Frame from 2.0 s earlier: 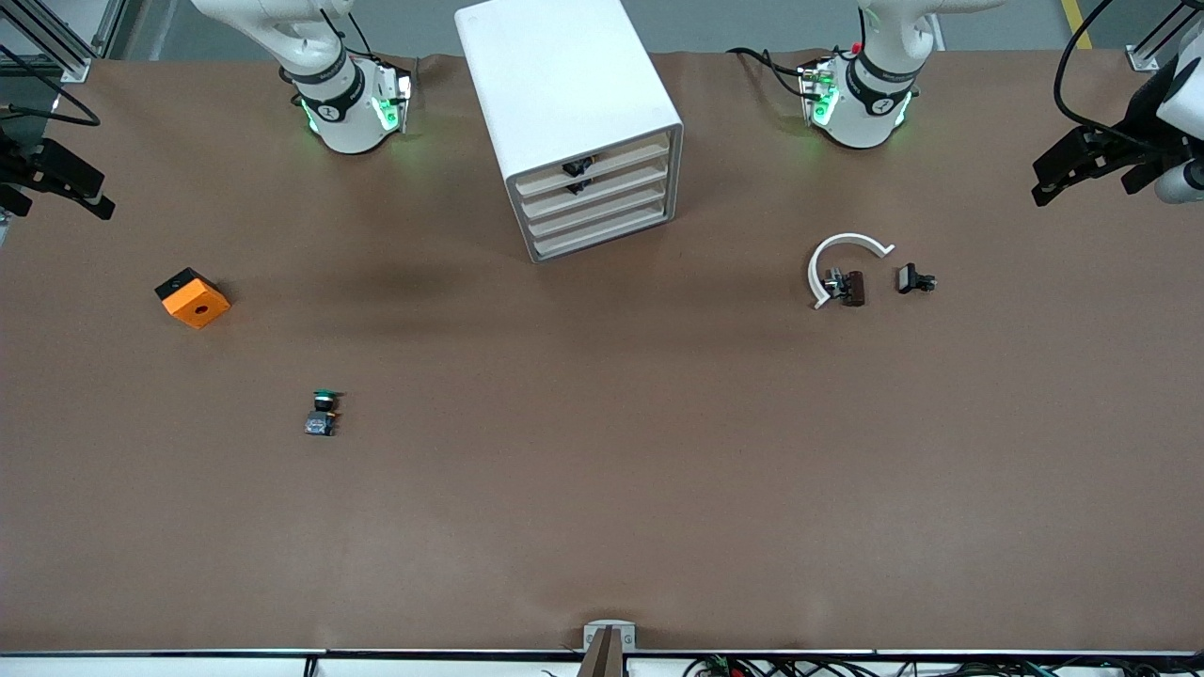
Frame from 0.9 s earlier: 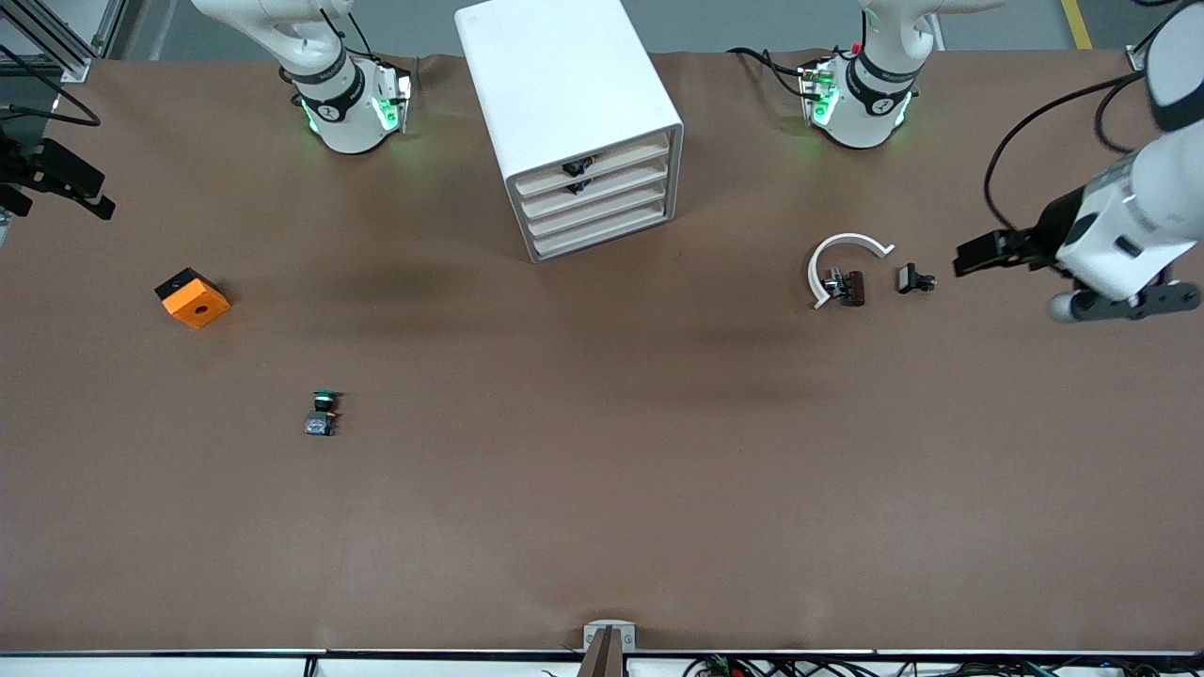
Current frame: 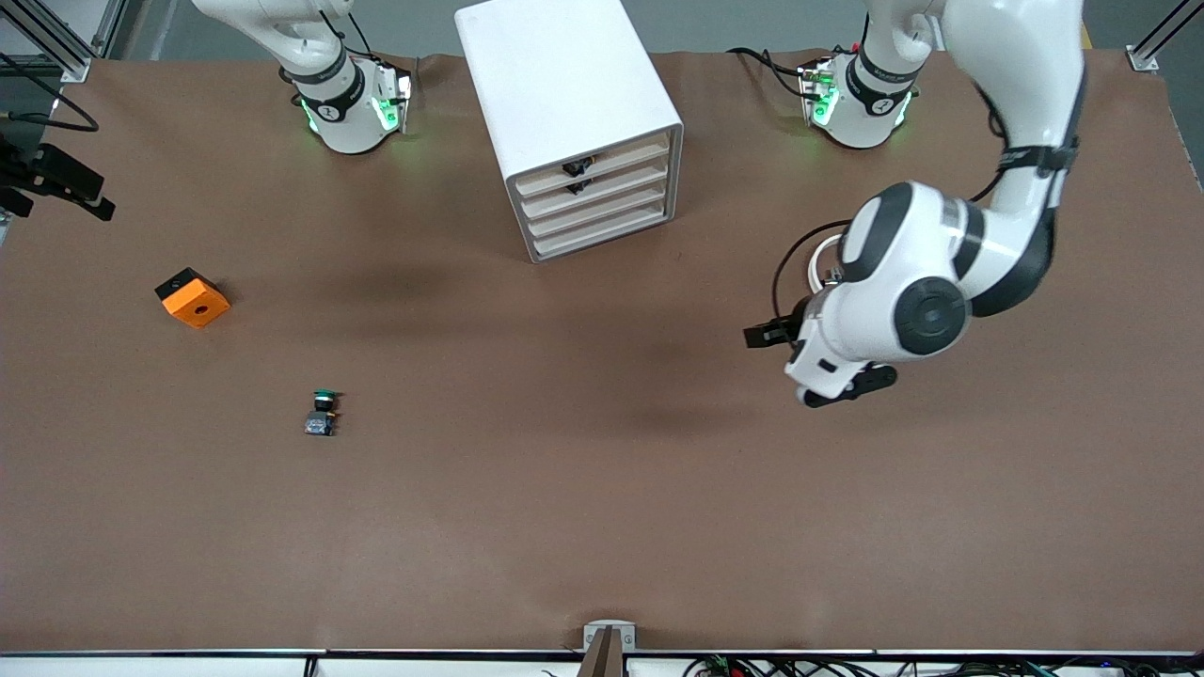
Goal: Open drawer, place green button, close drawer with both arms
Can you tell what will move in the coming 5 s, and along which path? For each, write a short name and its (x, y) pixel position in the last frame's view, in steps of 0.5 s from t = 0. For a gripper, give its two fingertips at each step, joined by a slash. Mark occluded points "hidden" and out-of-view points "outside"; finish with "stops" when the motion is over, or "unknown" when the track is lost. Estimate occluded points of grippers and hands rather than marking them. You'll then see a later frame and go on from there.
green push button: (322, 414) (322, 414) (322, 414) (322, 414) (322, 414) (322, 414) (322, 414) (322, 414) (323, 413) (333, 409) (399, 372)
robot's left gripper: (753, 333)/(807, 317) (676, 322)/(716, 288) (643, 318)/(662, 271) (619, 307)/(624, 263) (600, 277)/(597, 238) (595, 233)/(594, 208) (594, 222)/(594, 206) (591, 215)/(591, 209) (596, 229)/(595, 224) (605, 259)/(604, 254) (615, 288)/(614, 276)
robot's right gripper: (33, 211)/(110, 214) (100, 287)/(167, 287) (161, 363)/(220, 364) (248, 397)/(298, 404) (279, 405)/(326, 416) (284, 410)/(331, 421) (287, 418)/(333, 429) (290, 419)/(333, 429) (305, 422)/(327, 427) (318, 418)/(338, 424) (383, 378)/(402, 389)

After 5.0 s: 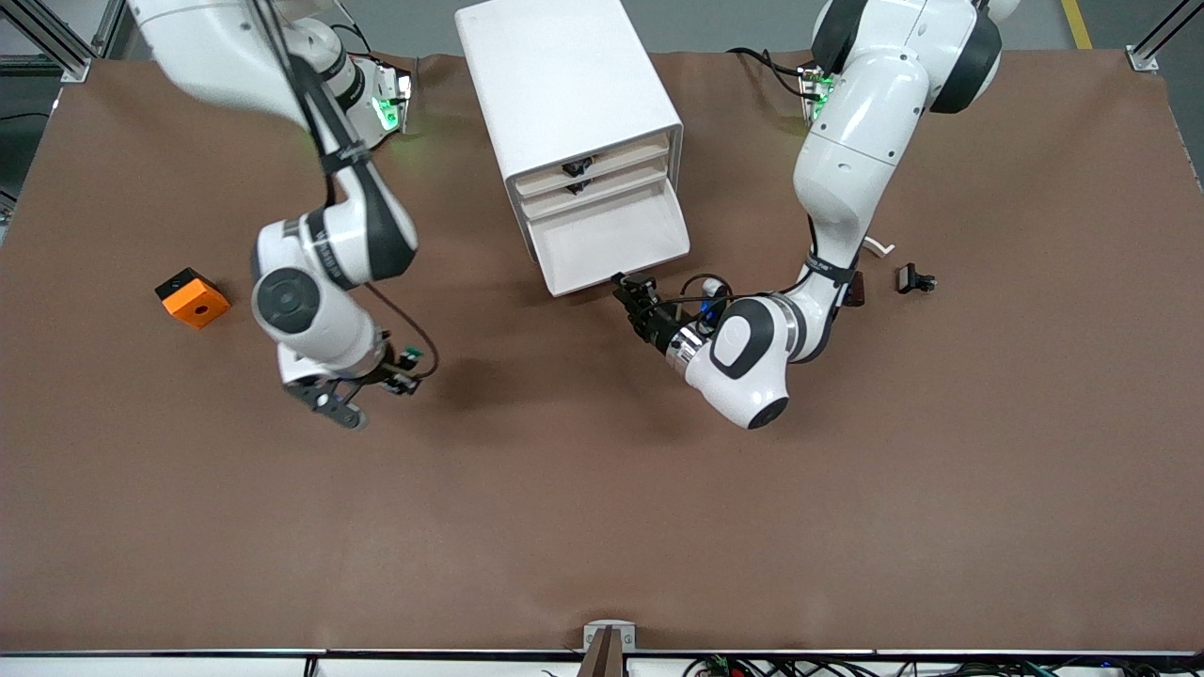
green push button: (403, 370) (517, 302) (577, 253) (601, 236) stops
robot's left gripper: (616, 289)/(614, 276) (644, 355)/(642, 312) (697, 373)/(705, 321) (763, 377)/(781, 321) (808, 379)/(841, 325) (848, 370)/(897, 324) (890, 356)/(949, 318) (899, 342)/(965, 318) (765, 347)/(825, 341) (667, 344)/(718, 332) (632, 327)/(679, 314)
robot's right gripper: (388, 375)/(407, 386) (499, 305)/(517, 320) (562, 252)/(579, 266) (588, 238)/(604, 251) (589, 238)/(605, 251) (579, 232)/(617, 261) (498, 286)/(546, 311) (321, 365)/(379, 374) (187, 359)/(250, 358) (106, 335)/(178, 334) (29, 315)/(109, 318)

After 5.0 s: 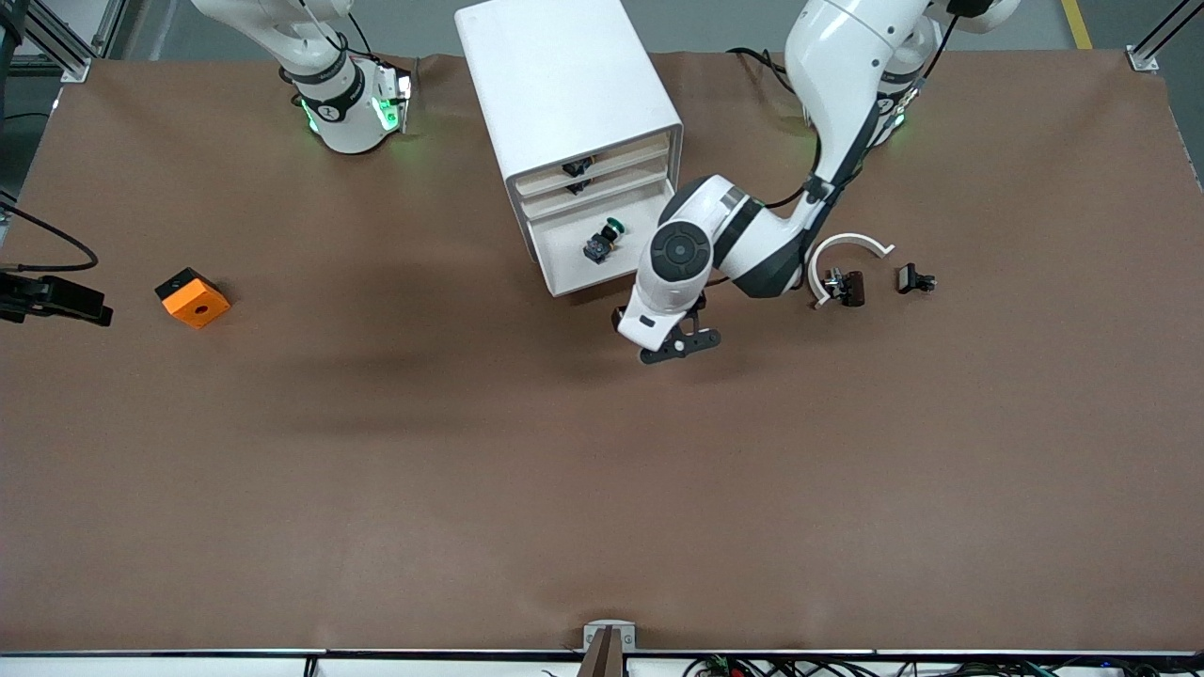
robot's left gripper: (630, 326)/(678, 313) (608, 308)/(654, 294) (591, 280)/(636, 267) (579, 252)/(624, 240) (572, 235)/(616, 222) (577, 258)/(622, 243) (673, 332)/(724, 312) (845, 373)/(910, 358) (946, 356)/(1015, 341) (1002, 335)/(1077, 326) (1001, 334)/(1075, 326)
robot's right gripper: (27, 315)/(107, 318) (19, 277)/(99, 278) (57, 238)/(131, 237) (54, 235)/(129, 233) (55, 234)/(129, 232) (53, 232)/(129, 232) (52, 232)/(128, 232) (50, 232)/(127, 232) (38, 233)/(116, 233) stops

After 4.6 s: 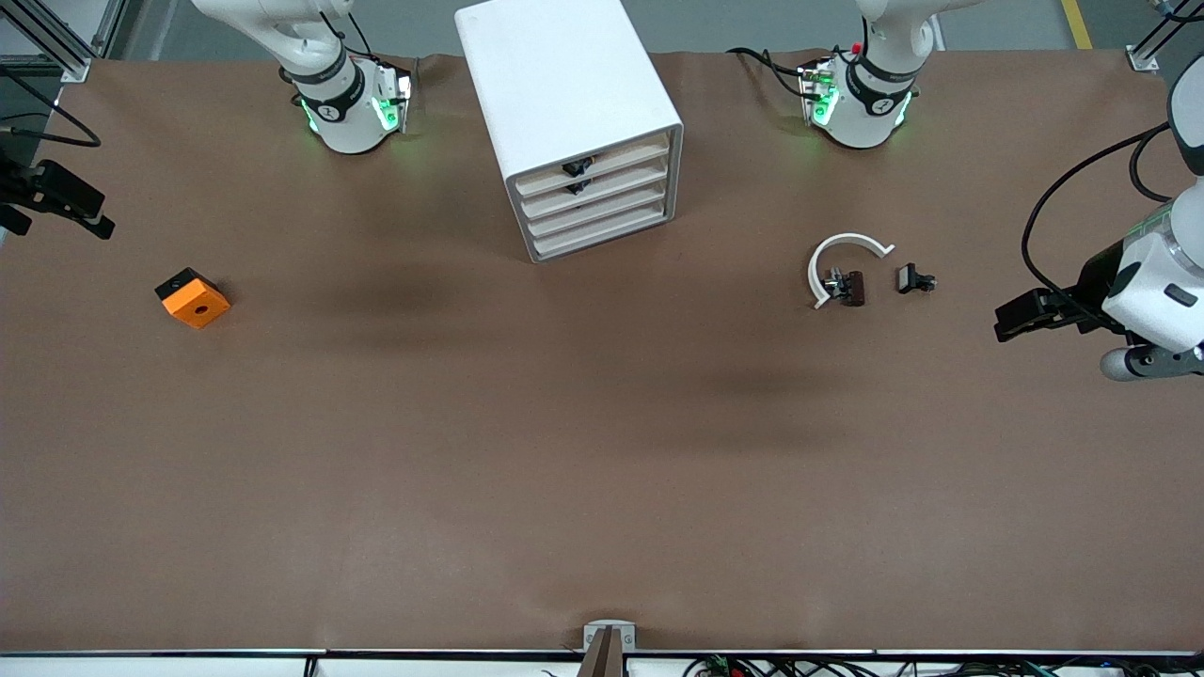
robot's left gripper: (1002, 335)/(1076, 326) (1001, 334)/(1075, 326) (1019, 329)/(1095, 321) (1076, 310)/(1158, 307) (1089, 287)/(1175, 283) (1094, 273)/(1181, 267) (1089, 272)/(1175, 267) (1081, 266)/(1169, 263) (1058, 216)/(1148, 215) (1032, 190)/(1116, 191) (1027, 182)/(1110, 180)

